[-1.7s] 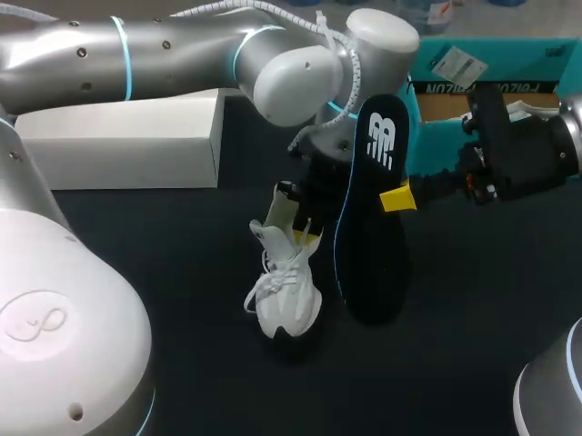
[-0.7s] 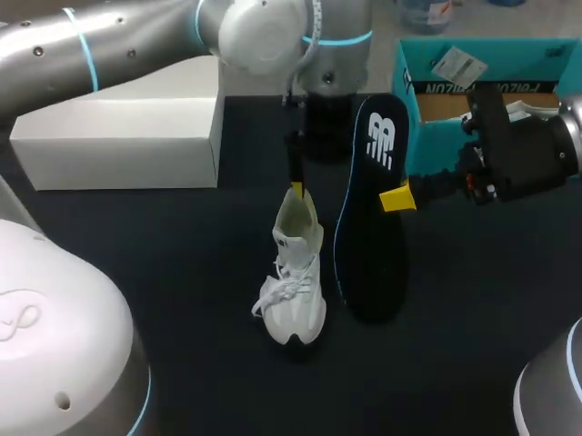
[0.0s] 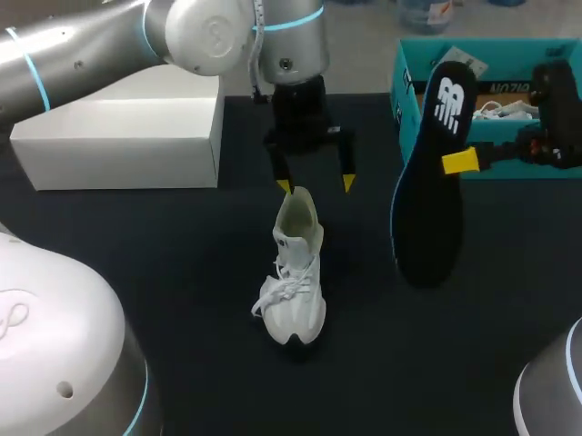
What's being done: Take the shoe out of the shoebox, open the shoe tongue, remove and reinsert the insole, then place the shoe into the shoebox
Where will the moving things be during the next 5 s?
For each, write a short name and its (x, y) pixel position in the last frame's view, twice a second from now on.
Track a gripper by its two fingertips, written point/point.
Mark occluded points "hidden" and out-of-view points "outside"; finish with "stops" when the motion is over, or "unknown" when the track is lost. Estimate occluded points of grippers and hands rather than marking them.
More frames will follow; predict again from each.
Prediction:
black and blue insole: (434, 177) (441, 162) (448, 147) (416, 126) (394, 116) (384, 112) (383, 123) (386, 129) (388, 126) (380, 126) (368, 125)
robot's left gripper: (344, 188)/(295, 192) (349, 155)/(304, 175) (352, 127)/(322, 156) (378, 129)/(362, 160) (394, 130)/(382, 156) (403, 121)/(382, 150) (405, 110)/(384, 142) (395, 116)/(383, 135) (381, 128)/(379, 131) (373, 124)/(372, 126) (359, 119)/(358, 122)
robot's right gripper: (441, 167)/(441, 167) (479, 141)/(479, 141) (458, 129)/(458, 130) (423, 105)/(423, 106) (397, 96)/(397, 97) (389, 91)/(389, 92) (388, 109)/(388, 109) (392, 112)/(392, 113) (396, 109)/(396, 110) (407, 107)/(405, 120) (453, 130)/(448, 156)

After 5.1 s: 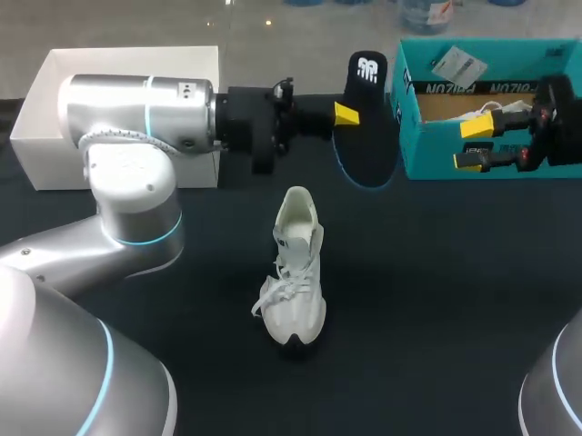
black and blue insole: (366, 124) (360, 124) (361, 122) (362, 119) (363, 116) (365, 105) (365, 95) (362, 96) (360, 102) (358, 112) (357, 123)
robot's left gripper: (358, 120)/(357, 123) (351, 120)/(350, 123) (351, 124)/(350, 127) (351, 123)/(350, 125) (352, 108)/(352, 112) (352, 103)/(351, 108) (352, 95)/(351, 98) (351, 91)/(351, 93) (346, 93)/(346, 92) (346, 95)/(346, 93) (344, 102)/(344, 98)
robot's right gripper: (460, 134)/(454, 160) (468, 136)/(464, 162) (479, 126)/(465, 158) (478, 120)/(466, 152) stops

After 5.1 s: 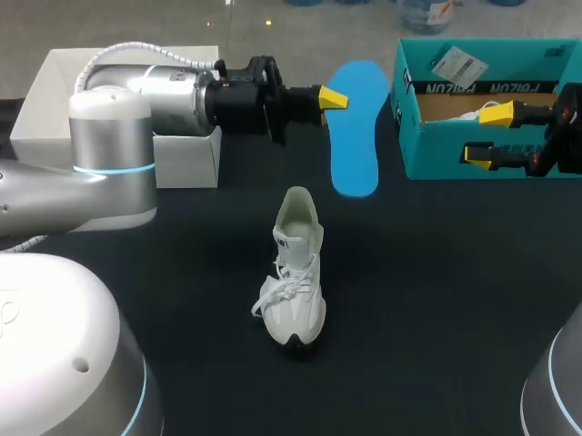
robot's right gripper: (478, 120)/(466, 152) (457, 73)/(465, 119) (417, 58)/(450, 105) (384, 42)/(433, 81) (347, 47)/(407, 67) (340, 41)/(407, 38) (333, 46)/(398, 34) (325, 42)/(391, 32) (331, 43)/(398, 35) (325, 40)/(390, 31) (322, 33)/(390, 31)

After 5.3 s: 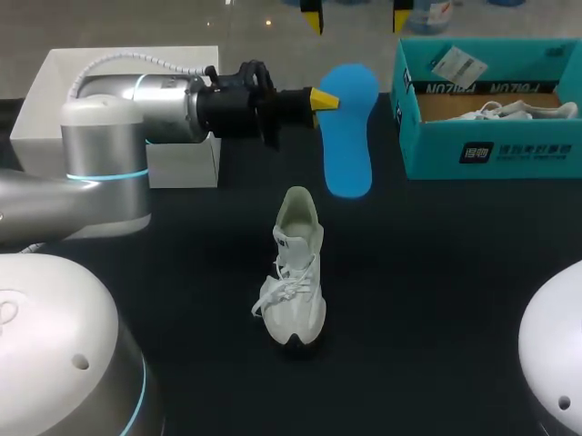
black and blue insole: (348, 128) (347, 126) (345, 128) (343, 130) (342, 131) (339, 133) (336, 131) (335, 123) (333, 112) (333, 101) (333, 95)
robot's left gripper: (338, 109)/(337, 105) (336, 106)/(336, 103) (335, 108)/(334, 104) (333, 111)/(333, 108) (332, 112)/(332, 108) (328, 112)/(327, 109) (328, 111)/(327, 108) (326, 116)/(326, 115) (324, 112)/(323, 113) (323, 113)/(322, 116) (325, 102)/(324, 106)
robot's right gripper: (324, 34)/(391, 32) (342, 52)/(408, 58) (383, 61)/(443, 77) (399, 63)/(444, 92) (409, 87)/(435, 124) (422, 94)/(422, 134) (424, 97)/(415, 136) stops

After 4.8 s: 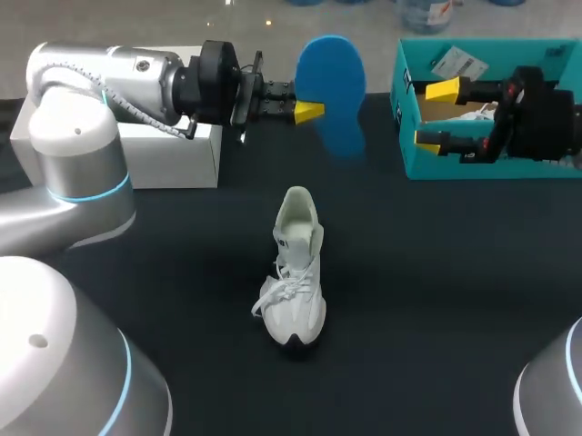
black and blue insole: (333, 94) (332, 101) (332, 106) (340, 113) (350, 115) (359, 112) (366, 110) (372, 109) (379, 112) (386, 115) (390, 108)
robot's left gripper: (324, 104)/(323, 107) (325, 104)/(324, 109) (323, 104)/(323, 109) (333, 112)/(333, 115) (341, 111)/(341, 114) (351, 111)/(351, 114) (363, 104)/(363, 107) (359, 95)/(358, 113) (304, 88)/(298, 128) (241, 85)/(233, 119) (211, 80)/(203, 112)
robot's right gripper: (425, 96)/(415, 135) (425, 96)/(415, 135) (425, 96)/(415, 135) (422, 95)/(413, 133) (394, 91)/(389, 130) (378, 91)/(376, 114) (368, 105)/(368, 109) (368, 108)/(368, 110) (376, 110)/(375, 112) (383, 113)/(383, 115) (386, 116)/(386, 118)

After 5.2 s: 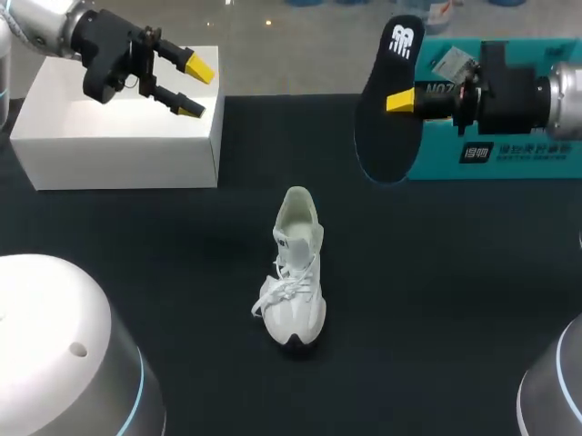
black and blue insole: (390, 104) (376, 77) (354, 74) (339, 76) (334, 83) (325, 92) (312, 107) (301, 117) (290, 138) (283, 154) (286, 144)
robot's right gripper: (387, 106)/(387, 108) (372, 86)/(372, 87) (353, 93)/(353, 93) (336, 94)/(337, 95) (335, 95)/(335, 95) (319, 112)/(320, 111) (312, 117)/(312, 117) (300, 127)/(300, 127) (283, 154)/(283, 154) (278, 167)/(279, 167) (285, 145)/(286, 145)

